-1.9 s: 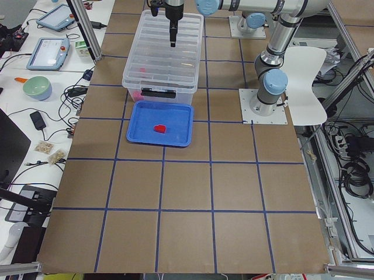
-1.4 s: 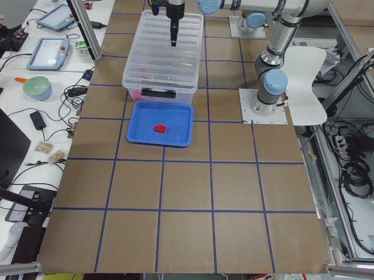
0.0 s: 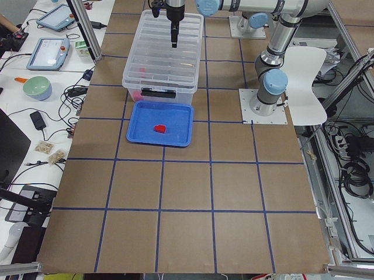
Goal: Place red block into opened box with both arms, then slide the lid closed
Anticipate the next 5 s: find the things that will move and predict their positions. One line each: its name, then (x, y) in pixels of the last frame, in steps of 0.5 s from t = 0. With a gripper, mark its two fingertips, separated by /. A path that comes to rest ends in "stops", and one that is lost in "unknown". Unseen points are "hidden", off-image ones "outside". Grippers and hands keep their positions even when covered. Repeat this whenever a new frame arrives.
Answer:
clear ribbed plastic lid: (167, 48) (167, 48) (167, 48) (167, 48) (167, 45) (168, 39) (168, 32) (169, 26) stops
robot's left gripper: (175, 48)/(176, 36) (175, 48)/(176, 36) (175, 48)/(176, 36) (175, 48)/(176, 36) (175, 48)/(176, 36) (175, 48)/(176, 36) (175, 48)/(176, 36) (173, 52)/(175, 40) (172, 82)/(175, 67) (167, 111)/(172, 96) (166, 126)/(170, 111)
robot's right gripper: (175, 5)/outside (174, 9)/(175, 2) (172, 13)/(173, 5) (171, 16)/(172, 7) (170, 15)/(171, 6) (169, 10)/(170, 2) (169, 5)/outside (170, 1)/outside outside stops

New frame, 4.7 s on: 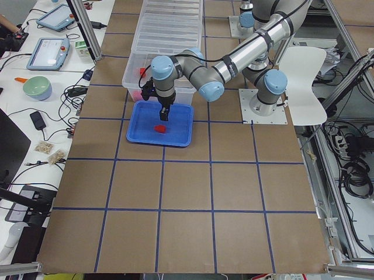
red block: (160, 128) (160, 128) (160, 128) (159, 128) (159, 124) (158, 121) (159, 107) (162, 81) (165, 73) (168, 79) hidden
robot's left gripper: (167, 120)/(171, 105) (165, 130)/(169, 114) (162, 138)/(165, 123) (161, 135)/(163, 121) (162, 135)/(163, 123) (161, 130)/(162, 125) (160, 110)/(160, 105) (162, 73)/(163, 68) (167, 78)/(168, 73) (172, 85)/(172, 81) (172, 89)/(172, 85)

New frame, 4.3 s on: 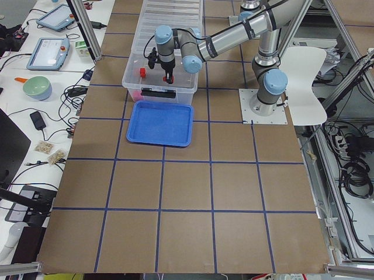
clear ribbed plastic lid: (170, 23) (170, 23) (170, 23) (170, 23) (170, 23) (170, 23) (170, 23) (170, 23) (170, 24) (169, 29) (168, 34)
robot's left gripper: (171, 83)/(171, 78) (172, 88)/(172, 83) (173, 92)/(173, 87) (172, 94)/(173, 85) (167, 83)/(168, 71) (167, 59)/(169, 47) (170, 48)/(172, 36) (173, 50)/(174, 38) stops
robot's right gripper: outside outside outside outside outside outside outside outside outside (171, 1)/outside (170, 6)/outside

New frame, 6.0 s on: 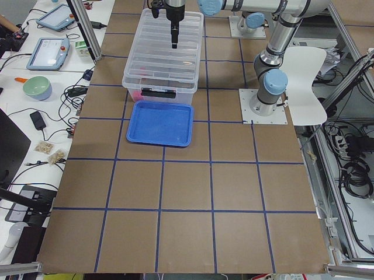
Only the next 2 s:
robot's right gripper: (170, 13)/(171, 5) (170, 14)/(171, 6) (170, 13)/(171, 5) (173, 1)/outside outside

